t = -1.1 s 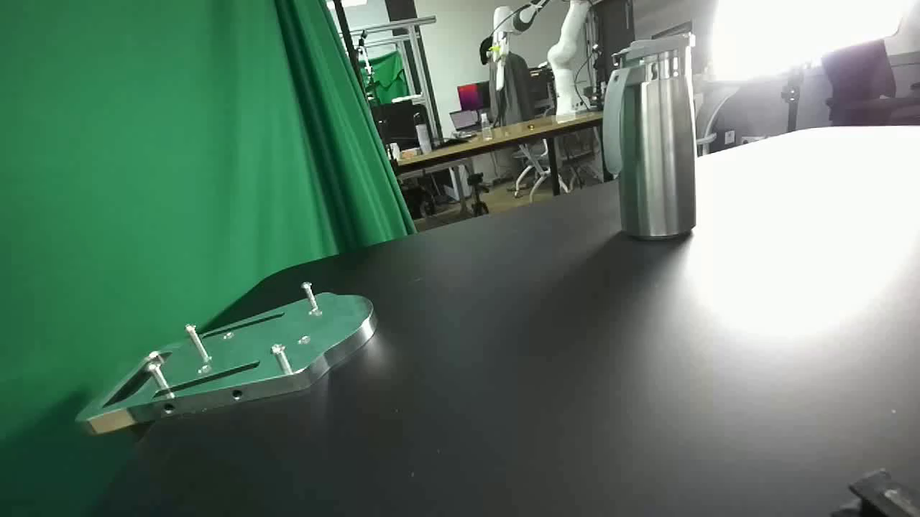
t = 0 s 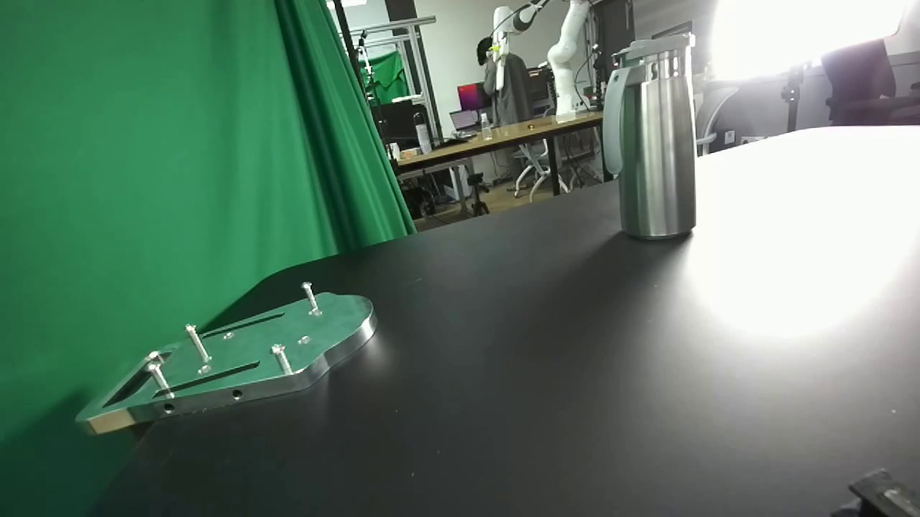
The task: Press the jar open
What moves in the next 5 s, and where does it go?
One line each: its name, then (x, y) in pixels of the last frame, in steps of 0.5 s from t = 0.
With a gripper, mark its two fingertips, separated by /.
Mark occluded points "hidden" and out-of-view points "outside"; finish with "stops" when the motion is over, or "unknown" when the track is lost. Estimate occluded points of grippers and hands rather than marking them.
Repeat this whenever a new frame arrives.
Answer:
black robot gripper: outside outside (655, 20)/(668, 16) (634, 28)/(646, 25) (641, 39)/(645, 37) (645, 44)/(648, 43) (647, 45)/(650, 44) (655, 43)/(658, 41) (652, 45)/(655, 43) (639, 49)/(642, 47) (622, 42)/(625, 40)

